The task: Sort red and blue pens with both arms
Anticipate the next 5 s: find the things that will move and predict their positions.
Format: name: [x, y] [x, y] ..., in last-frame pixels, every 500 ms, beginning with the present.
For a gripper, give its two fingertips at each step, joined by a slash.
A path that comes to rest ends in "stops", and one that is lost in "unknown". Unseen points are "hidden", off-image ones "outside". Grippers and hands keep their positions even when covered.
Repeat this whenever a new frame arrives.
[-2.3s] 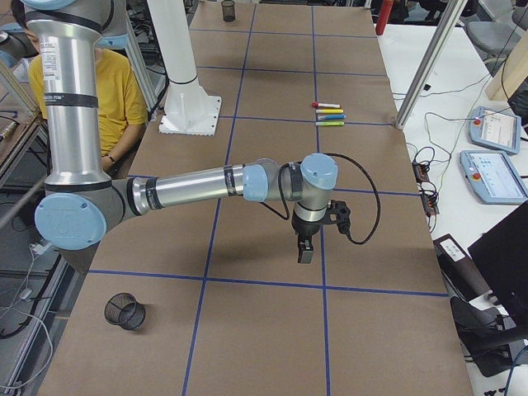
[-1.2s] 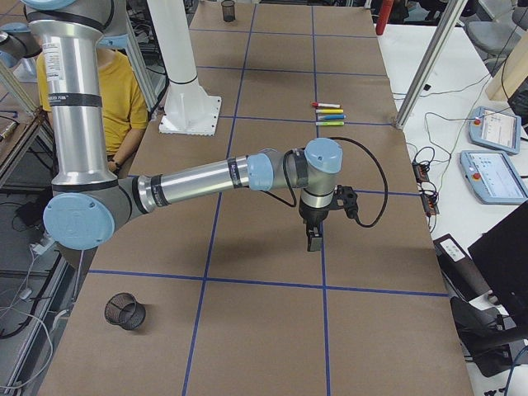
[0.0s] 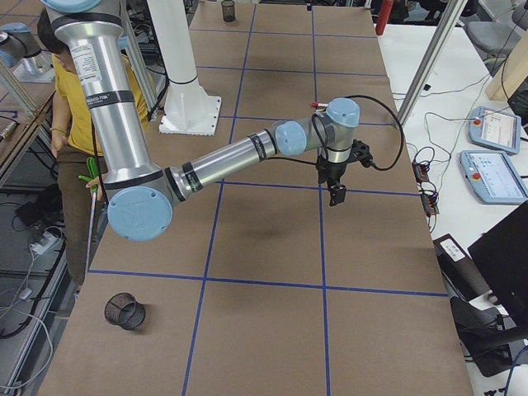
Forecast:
white pen with red cap: [326, 105] [326, 105] [326, 105] [326, 105] [326, 105] [326, 105] [326, 105] [327, 103] [328, 101] [329, 98] [314, 75]
left gripper: [309, 11]/[309, 8] [313, 34]/[313, 31] [318, 58]/[318, 55] [319, 81]/[319, 78] [321, 102]/[321, 99] [318, 104]/[318, 101] [316, 106]/[316, 104] [317, 104]/[317, 102] [318, 102]/[318, 99] [318, 99]/[318, 97] [303, 75]/[303, 73]

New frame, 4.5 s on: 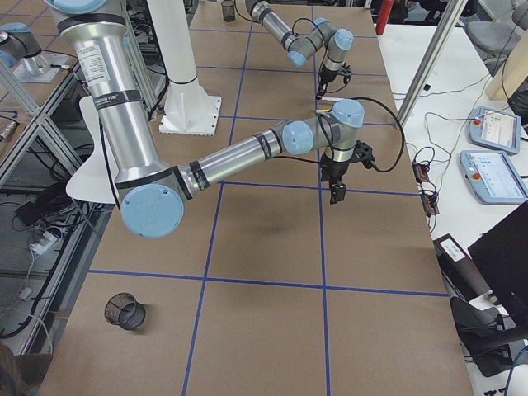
white pen with red cap: [329, 98] [313, 74] [296, 49] [284, 31] hidden hidden hidden hidden hidden hidden hidden
left gripper: [318, 99]/[318, 97] [302, 73]/[302, 71] [285, 47]/[286, 45] [273, 28]/[274, 26] outside outside outside outside outside outside outside

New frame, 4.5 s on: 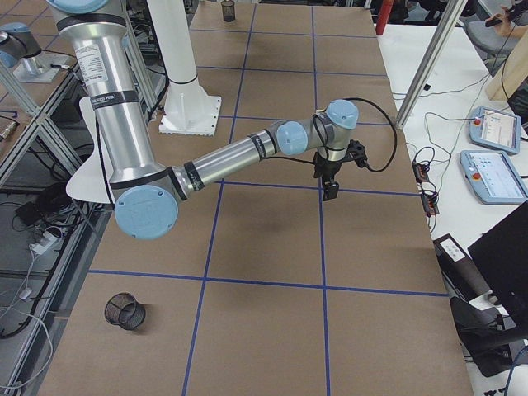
right gripper: [330, 200]/[326, 196] [330, 200]/[326, 196] [330, 200]/[326, 196] [330, 199]/[326, 195] [330, 198]/[326, 194] [334, 190]/[329, 187] [339, 173]/[334, 170] [342, 151]/[338, 149] [340, 135]/[336, 133] [332, 124]/[330, 121] [325, 114]/[324, 111]

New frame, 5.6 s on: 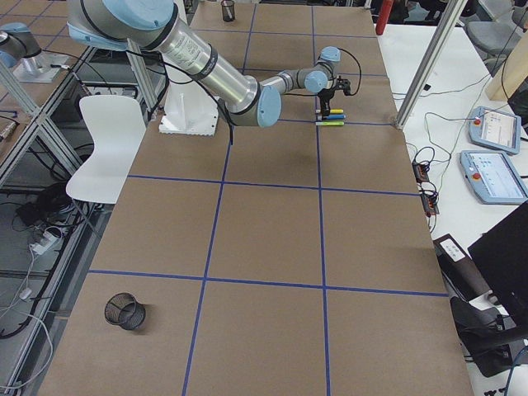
blue pen: [331, 117] [331, 117] [331, 117] [331, 117] [331, 117] [334, 109] [339, 96] [325, 113] [310, 133] [288, 158] [241, 202]
right gripper: [325, 119]/[324, 115] [322, 120]/[322, 115] [321, 119]/[321, 116] [321, 119]/[321, 116] [321, 119]/[321, 116] [323, 111]/[323, 108] [327, 97]/[327, 95] [312, 115]/[312, 113] [296, 135]/[296, 132] [273, 160]/[273, 157] [224, 204]/[225, 200]

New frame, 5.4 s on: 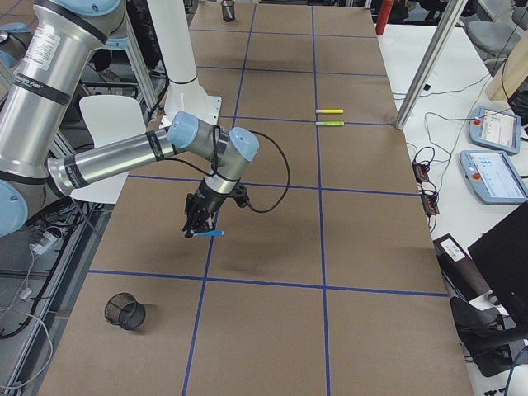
blue pen: [207, 233] [174, 256] [141, 279] [107, 302] [108, 305] [112, 308] [116, 312] [120, 315] stops
right gripper: [189, 236]/[190, 232] [156, 259]/[157, 255] [123, 283]/[124, 278] [90, 306]/[92, 301] [91, 311]/[92, 305] [102, 313]/[103, 307] [114, 316]/[115, 309] [132, 316]/[132, 309] [182, 303]/[182, 296] [232, 289]/[232, 283] [266, 276]/[266, 271]

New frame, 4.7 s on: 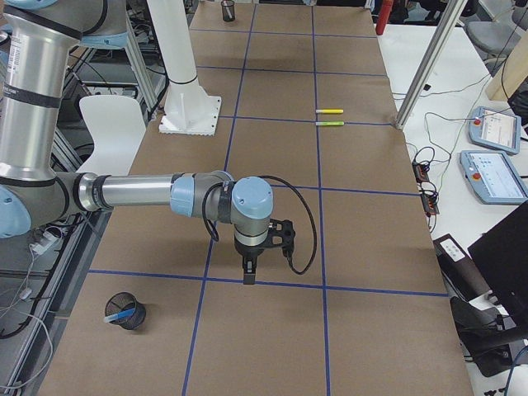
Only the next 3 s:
right gripper: [249, 285]/[249, 279] [275, 272]/[275, 266] [287, 258]/[287, 253] stops

